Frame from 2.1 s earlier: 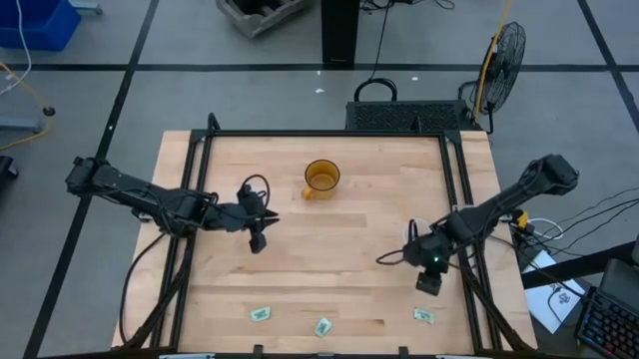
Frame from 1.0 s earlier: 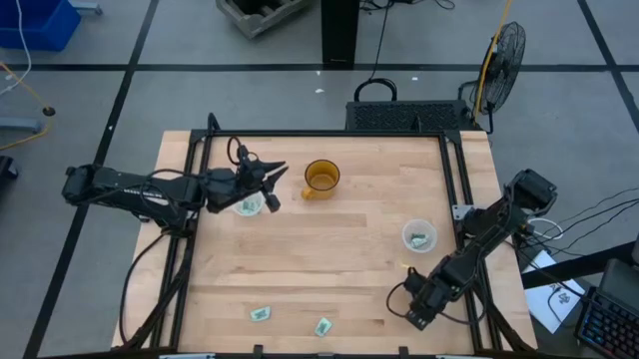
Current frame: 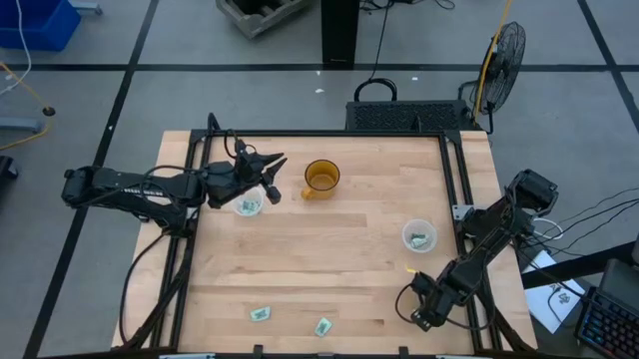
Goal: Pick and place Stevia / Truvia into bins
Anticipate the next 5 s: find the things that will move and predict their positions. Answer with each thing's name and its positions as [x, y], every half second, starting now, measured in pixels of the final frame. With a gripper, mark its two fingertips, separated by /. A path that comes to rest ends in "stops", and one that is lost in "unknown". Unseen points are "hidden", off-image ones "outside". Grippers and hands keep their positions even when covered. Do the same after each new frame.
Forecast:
green sweetener packet: hidden hidden [416, 270] [421, 242] hidden hidden [419, 240] stops
robot's left gripper: [284, 154]/[287, 158] [284, 154]/[287, 158] [284, 152]/[287, 156] [284, 152]/[287, 156] [283, 149]/[286, 153] [282, 149]/[285, 153] [289, 161]/[291, 165] [290, 229]/[290, 234] [281, 265]/[282, 269] [283, 257]/[284, 262] [272, 276]/[272, 289]
robot's right gripper: [431, 319]/[434, 315] [429, 312]/[430, 311] [412, 289]/[412, 289] [437, 237]/[437, 237] [427, 236]/[427, 236] [421, 235]/[424, 232] [400, 225]/[403, 221] [363, 215]/[363, 210] [361, 192]/[362, 187] stops

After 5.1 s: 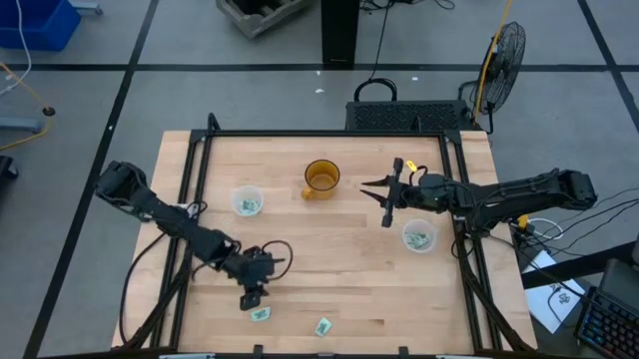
green sweetener packet: [261, 314] [261, 314] hidden [261, 313] [263, 312] hidden hidden hidden hidden hidden [253, 206]
robot's left gripper: [269, 283]/[269, 295] [268, 310]/[269, 320] [266, 303]/[264, 314] [267, 301]/[265, 307] [274, 285]/[274, 285] [257, 216]/[257, 216] [247, 194]/[247, 195] [250, 194]/[251, 195] [255, 195]/[257, 197] [259, 195]/[264, 200] [285, 184]/[290, 189]
robot's right gripper: [361, 188]/[362, 183] [362, 189]/[363, 184] [362, 189]/[363, 184] [362, 190]/[363, 186] [362, 191]/[363, 186] [362, 190]/[363, 185] [362, 190]/[363, 185] [362, 190]/[363, 185] [362, 190]/[363, 185] [360, 207]/[360, 202] [354, 257]/[350, 249]

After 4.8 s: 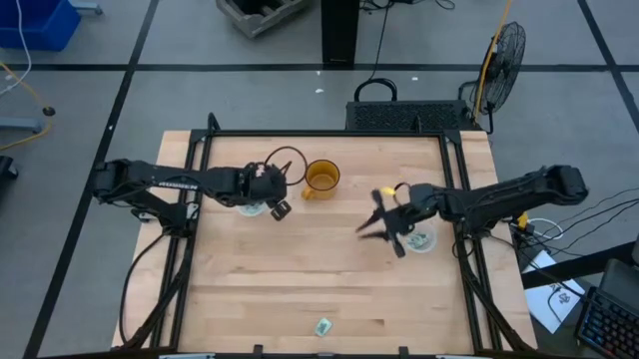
green sweetener packet: [323, 327] [323, 327] [323, 327] [323, 327] [322, 327] [320, 324] [316, 316] [317, 306] hidden [414, 237] [416, 239]
robot's left gripper: [276, 187]/[281, 192] [286, 185]/[291, 191] [287, 185]/[292, 191] [294, 183]/[299, 188] [294, 185]/[299, 191] [295, 190]/[300, 195] stops
robot's right gripper: [358, 235]/[356, 230] [350, 289]/[341, 276] [341, 316]/[330, 303] [327, 336]/[317, 324] [322, 327]/[315, 314] [330, 314]/[324, 304] [319, 312]/[316, 305] [312, 308]/[312, 307] [343, 270]/[343, 269] [405, 226]/[405, 226] [409, 233]/[410, 232]

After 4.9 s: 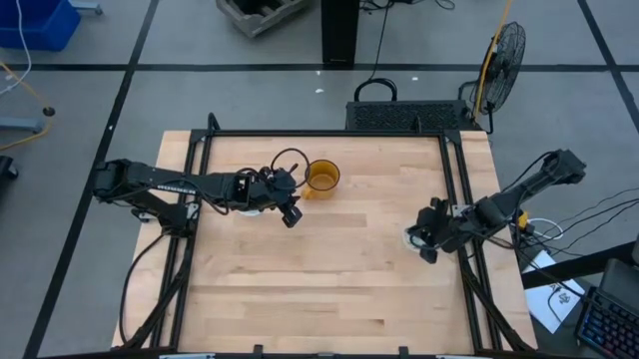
robot's left gripper: [296, 191]/[300, 196] [296, 190]/[300, 196] [297, 190]/[301, 195] [296, 193]/[300, 200] [254, 174]/[258, 180] [217, 167]/[222, 172] [204, 164]/[208, 168] [202, 169]/[204, 175] [234, 210]/[232, 218] [247, 217]/[244, 225] [247, 217]/[245, 225]
robot's right gripper: [408, 231]/[408, 230] [411, 236]/[412, 232] [405, 241]/[406, 235] [412, 260]/[409, 255] [434, 257]/[429, 252] [434, 258]/[429, 253] [440, 264]/[434, 259] [440, 264]/[433, 259] [438, 265]/[432, 259] [436, 263]/[431, 257] [422, 247]/[418, 241]

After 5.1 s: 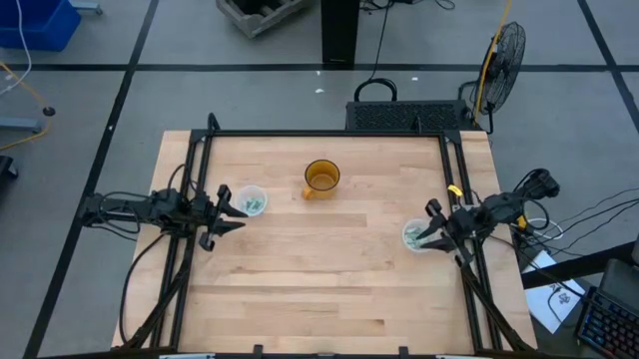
robot's right gripper: [422, 245]/[419, 238] [415, 246]/[411, 240] [409, 247]/[407, 240] stops

